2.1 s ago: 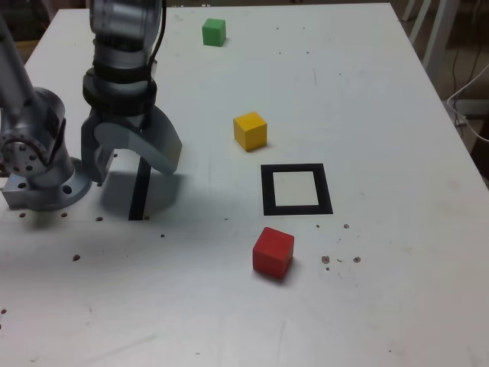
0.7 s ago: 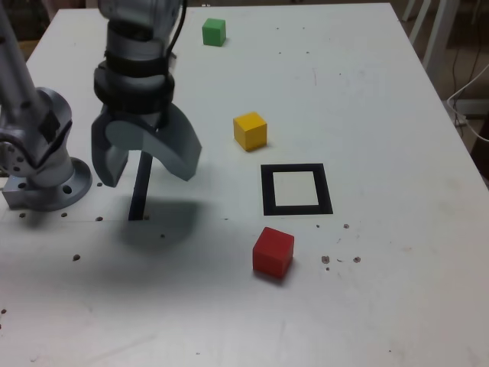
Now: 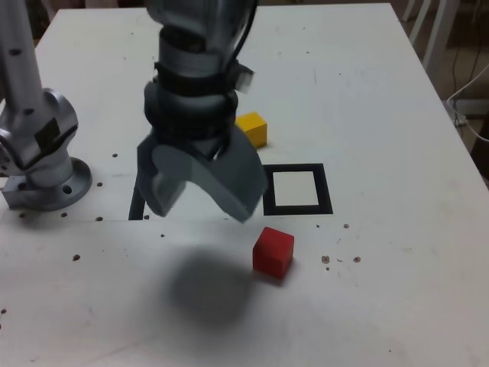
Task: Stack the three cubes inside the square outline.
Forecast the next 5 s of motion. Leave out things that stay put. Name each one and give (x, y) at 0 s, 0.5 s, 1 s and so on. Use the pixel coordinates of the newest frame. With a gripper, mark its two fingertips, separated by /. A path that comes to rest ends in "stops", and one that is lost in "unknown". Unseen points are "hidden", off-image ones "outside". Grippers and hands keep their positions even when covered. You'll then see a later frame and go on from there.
red cube: (274, 252) (274, 252) (274, 252) (274, 252) (270, 250) (256, 242) (267, 207) (278, 193) (290, 179) stops
gripper: (249, 233)/(174, 203) (283, 275)/(209, 238) (292, 288)/(225, 250) (278, 287)/(237, 263) (262, 271)/(244, 260) (259, 267)/(240, 256) (273, 230)/(253, 222) (295, 200)/(275, 196) (299, 196)/(279, 192) (316, 201)/(281, 193) (338, 205)/(274, 190)

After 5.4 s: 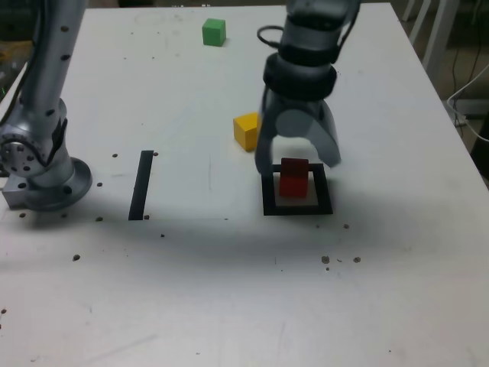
yellow cube: (251, 131) (251, 131) (251, 131) (251, 131) (250, 131) (258, 125) (268, 118) (282, 136) (292, 151) (295, 155) (295, 156)
gripper: (334, 176)/(269, 165) (276, 139)/(216, 132) (272, 138)/(218, 131) (253, 146)/(234, 143) (252, 145)/(236, 142) (256, 131)/(239, 128) (275, 128)/(256, 125) (289, 152)/(269, 146) (300, 166)/(281, 160) (340, 181)/(275, 158) (332, 153)/(266, 133)

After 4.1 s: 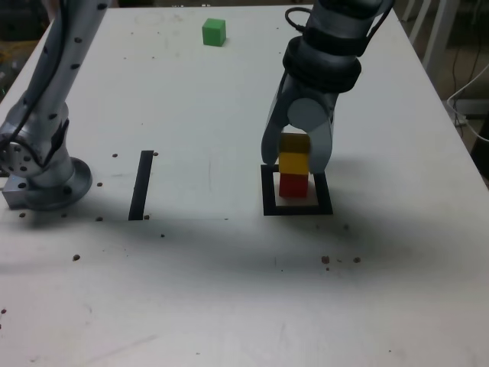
gripper: (299, 168)/(280, 162) (339, 181)/(274, 158) (323, 128)/(256, 113) (274, 61)/(215, 57) (248, 31)/(194, 26) (247, 29)/(197, 21) (241, 25)/(195, 18) (238, 36)/(194, 27) (217, 48)/(201, 46) (218, 48)/(205, 45) (219, 48)/(206, 46)

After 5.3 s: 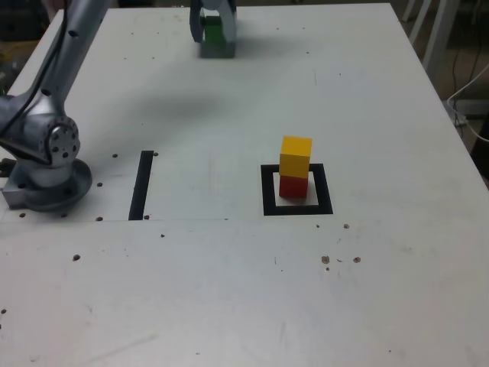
green cube: (215, 31) (226, 22) (236, 33) (253, 76) (280, 108) (290, 127) (294, 129) (298, 131) stops
gripper: (222, 43)/(209, 41) (234, 42)/(219, 38) (246, 61)/(227, 58) (262, 104)/(242, 100) (288, 136)/(267, 132) (297, 154)/(277, 149) (308, 161)/(284, 155) (350, 169)/(279, 151) (321, 121)/(248, 111) (224, 123)/(156, 113) (178, 149)/(111, 140)

